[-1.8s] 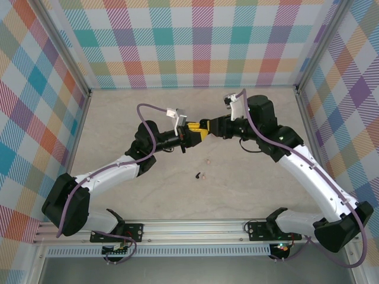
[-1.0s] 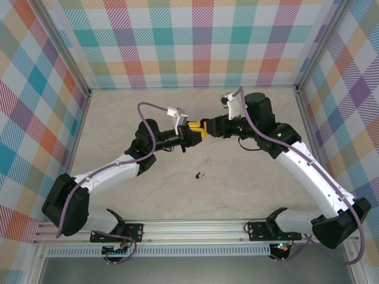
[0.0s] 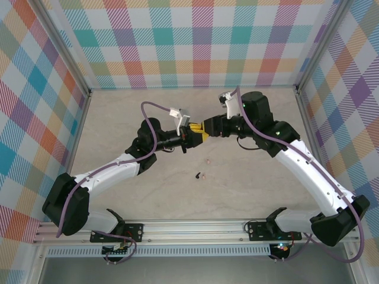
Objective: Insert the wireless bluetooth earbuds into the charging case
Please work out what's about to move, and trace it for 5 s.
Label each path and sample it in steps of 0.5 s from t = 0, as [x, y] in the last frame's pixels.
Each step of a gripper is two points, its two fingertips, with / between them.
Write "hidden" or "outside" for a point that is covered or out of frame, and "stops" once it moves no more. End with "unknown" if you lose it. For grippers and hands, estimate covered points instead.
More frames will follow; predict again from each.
black charging case: [208, 127] [207, 127] [206, 126] [205, 126] [201, 127] [191, 131] [188, 134] stops
black earbud: hidden hidden [208, 122] [208, 122] [205, 124] [194, 127] [191, 130] stops
robot's left gripper: [207, 130]/[208, 133] [206, 128]/[207, 131] [205, 128]/[207, 131] [205, 129]/[207, 131] [201, 130]/[203, 132] [190, 134]/[192, 137] [186, 137]/[188, 140] stops
robot's right gripper: [203, 124]/[211, 121] [207, 126]/[216, 123] [211, 126]/[220, 124] [213, 126]/[223, 123] [221, 132]/[232, 131] [210, 161]/[218, 161] [200, 175]/[204, 174] [196, 175]/[198, 175] [198, 176]/[200, 176] [195, 174]/[197, 174] [192, 170]/[197, 169]

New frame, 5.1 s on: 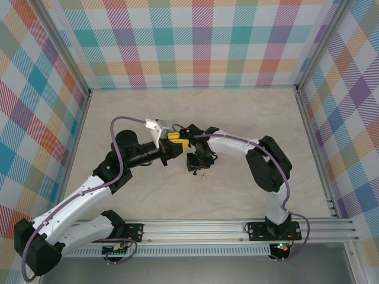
black earbud: [195, 172] [195, 172] [197, 172] [196, 172] [200, 168] [213, 168] [227, 169] [228, 171] [228, 171] [227, 171] [225, 170]
robot's right gripper: [192, 170]/[199, 169] [191, 173]/[200, 171] [193, 173]/[198, 172] [193, 171]/[195, 171] [198, 167]/[199, 167] [215, 159]/[216, 159] [225, 167]/[228, 168] [227, 167]/[232, 168] [229, 166]/[231, 166] [231, 173]/[232, 173] [228, 173]/[230, 173]

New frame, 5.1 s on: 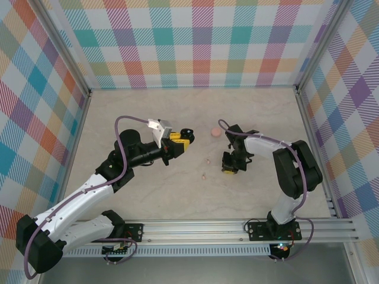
robot's right gripper: [225, 172]/[227, 172] [222, 164]/[225, 164] [220, 159]/[221, 159] [221, 164]/[223, 164] [224, 170]/[227, 170] [219, 168]/[227, 169] [217, 169]/[223, 171] [218, 165]/[222, 165] stops

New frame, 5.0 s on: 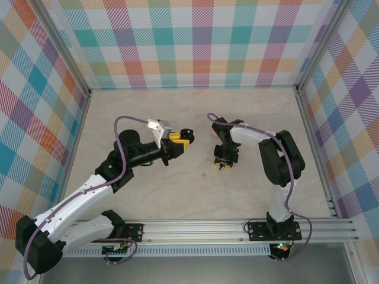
black earbud: [221, 166] [221, 166] [222, 166] [220, 163] [219, 159] [219, 159] [219, 159] [219, 159] [219, 159] [219, 158] [219, 153]
robot's right gripper: [219, 165]/[224, 166] [219, 165]/[224, 166] [220, 165]/[224, 166] [216, 158]/[220, 158] [215, 158]/[223, 157] [215, 158]/[224, 159] [215, 156]/[223, 158] [215, 157]/[222, 158] [215, 157]/[221, 158] [216, 157]/[221, 158] [216, 153]/[221, 154]

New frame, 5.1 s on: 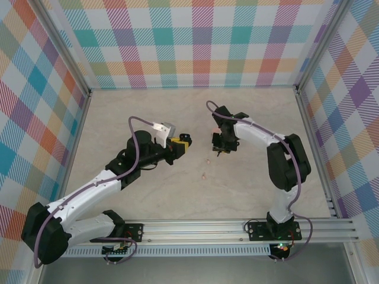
black charging case: [185, 140] [189, 141] [194, 142] [196, 141] [190, 142] [184, 142] [183, 142] stops
black earbud: [188, 137] [192, 138] [197, 139] [199, 138] [193, 138] [187, 138] [186, 139] stops
pink earbud: [208, 162] [208, 162] [208, 162] [206, 163] [205, 167] stops
robot's left gripper: [184, 142]/[186, 143] [185, 145]/[188, 146] [192, 146]/[194, 148] [195, 142]/[197, 145] [189, 143]/[192, 145] [183, 143]/[185, 145] [181, 145]/[183, 147] stops
robot's right gripper: [217, 150]/[221, 151] [216, 138]/[220, 139] [209, 131]/[214, 131] [200, 132]/[204, 131] [214, 132]/[220, 133] [221, 150]/[229, 152] [217, 151]/[221, 151] [218, 149]/[221, 149] [221, 149]/[225, 149] [217, 152]/[220, 152] [215, 158]/[219, 158]

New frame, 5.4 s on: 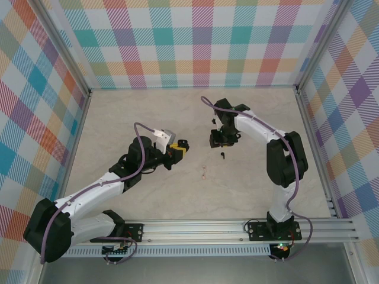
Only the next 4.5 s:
black charging case: [183, 146] [183, 146] [183, 146] [184, 146] [184, 146] [184, 146] [187, 144] [190, 141] [193, 139] [195, 136]
robot's left gripper: [181, 147]/[184, 149] [181, 147]/[184, 149] [181, 147]/[184, 149] [182, 148]/[184, 150] [182, 148]/[184, 150] [182, 148]/[184, 150] [185, 146]/[188, 147] [191, 143]/[193, 145] [193, 141]/[195, 144] [194, 138]/[196, 140]
robot's right gripper: [214, 147]/[221, 146] [217, 151]/[226, 151] [218, 152]/[225, 152] [219, 154]/[225, 154] [220, 154]/[224, 154] [220, 153]/[224, 154] [213, 138]/[217, 138] [207, 127]/[210, 127] [198, 128]/[201, 128] [192, 129]/[195, 128]

